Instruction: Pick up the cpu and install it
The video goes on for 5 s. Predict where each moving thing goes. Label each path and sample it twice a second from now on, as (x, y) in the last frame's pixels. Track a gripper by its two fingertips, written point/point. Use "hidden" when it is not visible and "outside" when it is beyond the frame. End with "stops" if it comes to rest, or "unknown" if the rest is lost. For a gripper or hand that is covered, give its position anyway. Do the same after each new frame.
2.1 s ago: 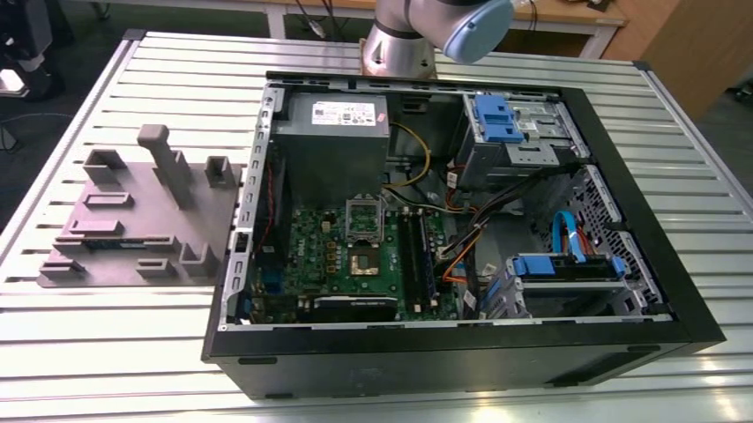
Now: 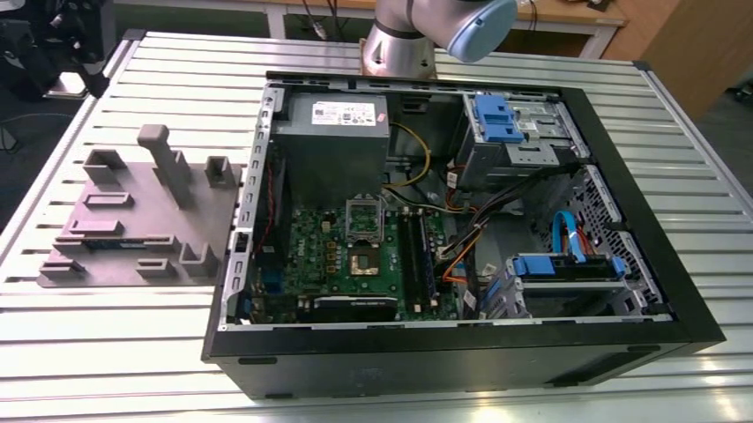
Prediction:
silver square CPU chip: (66, 85) (65, 89) (68, 94) (81, 98) (108, 98) (129, 98) (148, 99) (164, 100) (177, 100) (189, 101) (192, 101)
gripper: (102, 101)/(62, 98) (100, 104)/(60, 101) (97, 112)/(55, 109) (115, 113)/(74, 110) (139, 113)/(99, 111) (160, 113)/(119, 111) (177, 113)/(137, 111) (193, 114)/(152, 111) (208, 114)/(168, 111) (219, 114)/(179, 111) (219, 114)/(179, 111)

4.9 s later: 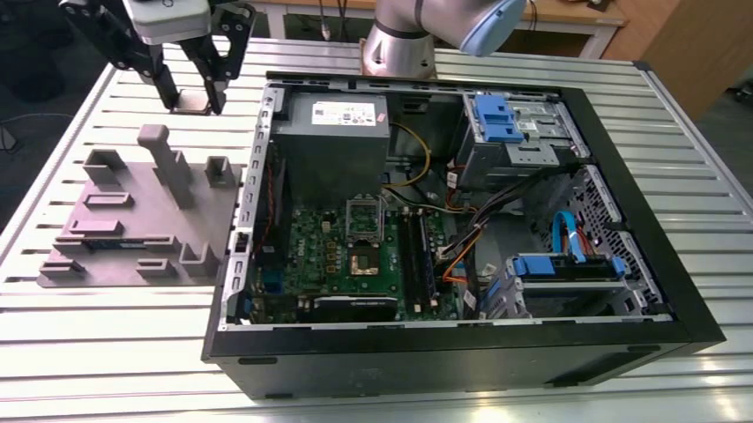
silver square CPU chip: (192, 101) (192, 101) (198, 101) (208, 102) (218, 107) (231, 111) (247, 113) (272, 114) (297, 115) (321, 116) (345, 118)
gripper: (219, 114)/(179, 111) (219, 114)/(179, 111) (219, 114)/(179, 112) (235, 114)/(195, 112) (248, 116)/(209, 114) (251, 123)/(211, 120) (273, 124)/(233, 121) (297, 124)/(258, 122) (320, 124)/(281, 122) (344, 125)/(305, 123) (367, 126)/(328, 124)

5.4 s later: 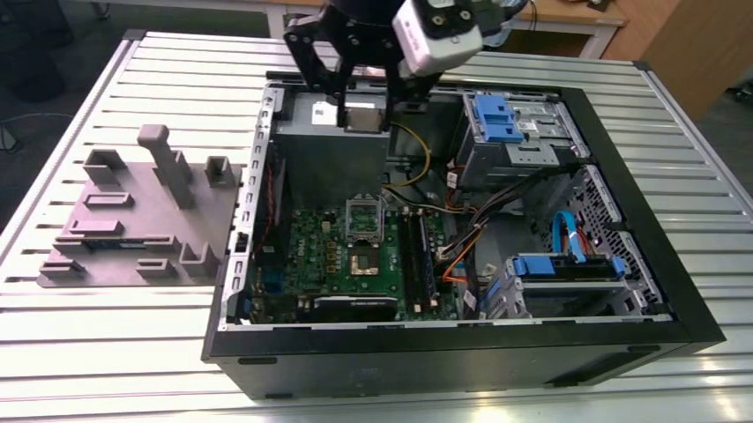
silver square CPU chip: (364, 120) (372, 121) (379, 122) (379, 123) (380, 123) (379, 134) (378, 141) (376, 147) (376, 151) stops
gripper: (385, 128)/(347, 125) (399, 129)/(361, 127) (400, 129)/(362, 127) (400, 129)/(362, 127) (400, 130)/(363, 128) (400, 142)/(362, 139) (398, 149)/(361, 147) (396, 155)/(360, 153) (396, 160)/(360, 158) stops

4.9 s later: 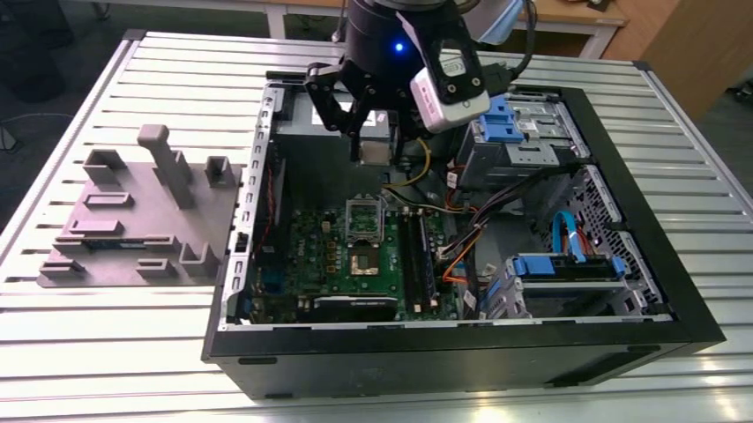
silver square CPU chip: (375, 153) (375, 159) (374, 167) (372, 175) (372, 179) (371, 186) (370, 192) (370, 196) (370, 200) (369, 206) (368, 210)
gripper: (395, 161)/(360, 159) (395, 166)/(360, 164) (394, 174)/(359, 172) (393, 181)/(359, 179) (392, 187)/(358, 185) (391, 193)/(358, 191) (391, 200)/(358, 199) (391, 203)/(358, 202) (390, 206)/(358, 206) (389, 211)/(357, 211) (388, 216)/(357, 216)

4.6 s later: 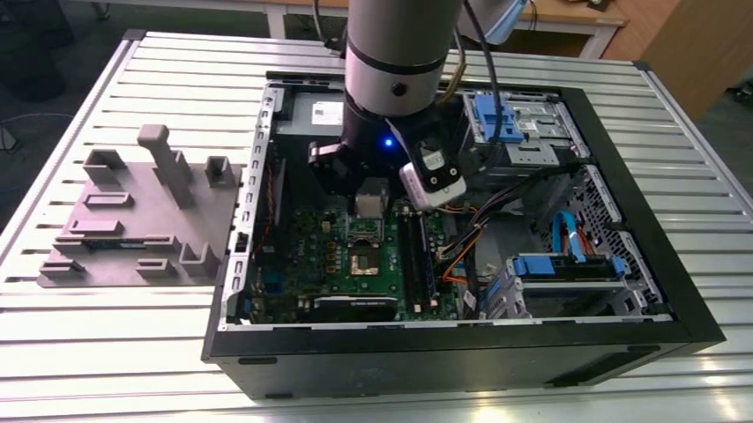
silver square CPU chip: (368, 207) (368, 211) (368, 214) (368, 214) (368, 214) (368, 217) (368, 224) (368, 232) (367, 239) (367, 245) (367, 249)
gripper: (389, 212)/(357, 212) (388, 217)/(357, 217) (388, 220)/(357, 220) (388, 220)/(357, 220) (388, 220)/(357, 220) (388, 222)/(357, 222) (388, 232)/(357, 233) (388, 240)/(357, 240) (387, 245)/(357, 246) (387, 249)/(357, 250) (387, 254)/(357, 254)

